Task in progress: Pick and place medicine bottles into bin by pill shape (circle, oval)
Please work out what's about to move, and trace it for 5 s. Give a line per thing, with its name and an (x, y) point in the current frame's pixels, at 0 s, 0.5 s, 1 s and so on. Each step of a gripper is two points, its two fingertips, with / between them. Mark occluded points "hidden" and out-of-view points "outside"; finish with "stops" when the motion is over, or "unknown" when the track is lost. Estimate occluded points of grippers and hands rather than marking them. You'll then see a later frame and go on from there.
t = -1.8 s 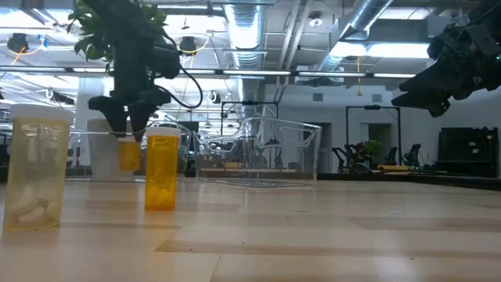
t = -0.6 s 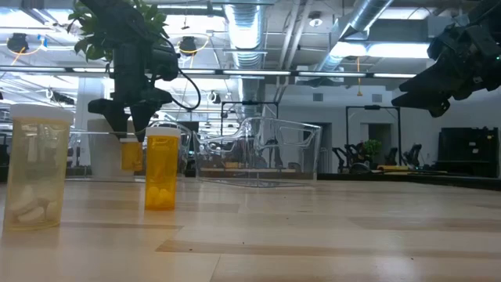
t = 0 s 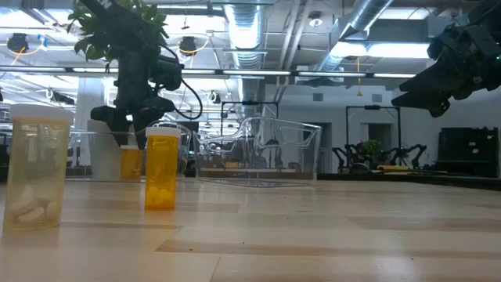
robot's left gripper: (125, 152)/(140, 150) (122, 152)/(142, 150) (121, 134)/(143, 128) (106, 100)/(124, 82) (28, 65)/(26, 21) outside outside outside outside outside outside

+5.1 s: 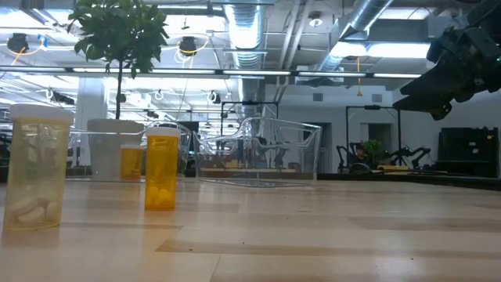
clear bottle with red pills: hidden hidden (112, 110) (128, 114) (128, 114) (115, 143) (118, 157) (124, 162) stops
robot's left gripper: outside outside (104, 100)/(110, 94) (123, 111)/(131, 106) (124, 106)/(132, 103) (108, 136)/(115, 135) (121, 154)/(127, 154) (120, 154)/(128, 154) (117, 152)/(128, 152) (125, 126)/(137, 122) (163, 62)/(172, 44)

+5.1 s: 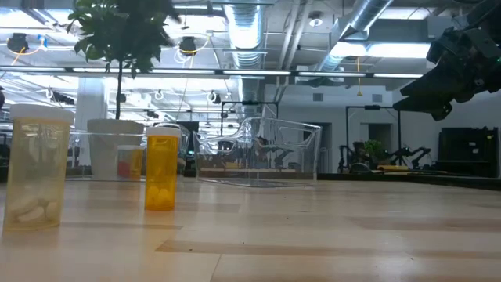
slim amber bottle with round pills: (161, 169) (161, 169) (161, 169) (161, 169) (161, 169) (161, 169) (161, 169) (161, 169) (161, 169) (163, 168) (176, 119)
robot's left gripper: (175, 45)/(181, 23) (208, 6)/outside (217, 68)/(196, 44) (197, 123)/(150, 113) (187, 134)/(137, 126) (184, 137)/(134, 125) (183, 136)/(141, 125) (182, 147)/(141, 137) (180, 147)/(153, 140) (175, 145)/(156, 140) (188, 103)/(175, 95)

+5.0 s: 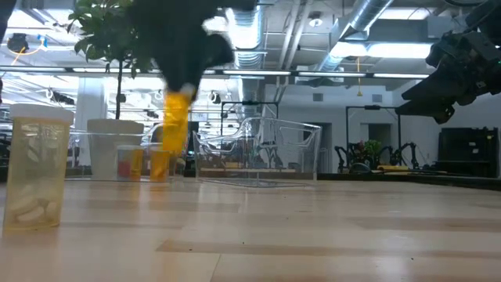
slim amber bottle with round pills: (176, 119) (207, 113) (238, 107) (245, 149) (250, 163) (250, 166) stops
robot's left gripper: (188, 103)/(175, 95) (248, 62)/(246, 60) (246, 89)/(248, 87) (249, 146)/(251, 146) (255, 152)/(257, 152) (255, 158)/(257, 157) (250, 159)/(253, 159) (246, 156)/(249, 156) (245, 122)/(247, 118) (242, 64)/(232, 43) outside

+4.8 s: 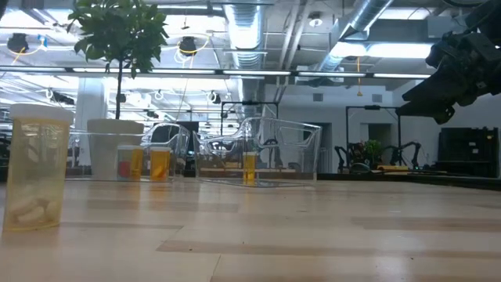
pale yellow bottle with oval pills: (37, 167) (37, 167) (37, 167) (37, 167) (37, 167) (37, 167) (37, 167) (37, 167) (37, 167) (36, 167) (98, 140)
robot's left gripper: outside (138, 0)/outside (114, 84)/(61, 71) outside (150, 45)/outside (110, 98)/(69, 60) (83, 133)/(14, 108) (82, 134)/(12, 112) (70, 146)/outside (69, 145)/(21, 134) (88, 146)/(64, 140)

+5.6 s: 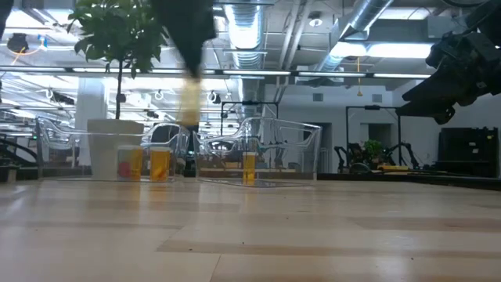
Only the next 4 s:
pale yellow bottle with oval pills: (191, 99) (261, 85) (268, 143) (268, 158) (268, 167) stops
robot's left gripper: (198, 84)/(194, 80) (261, 77)/(265, 75) (270, 132)/(274, 132) (272, 144)/(277, 144) (269, 156)/(273, 156) (267, 157)/(271, 157) (267, 157)/(272, 157) (265, 156)/(272, 157) (261, 143)/(268, 143)

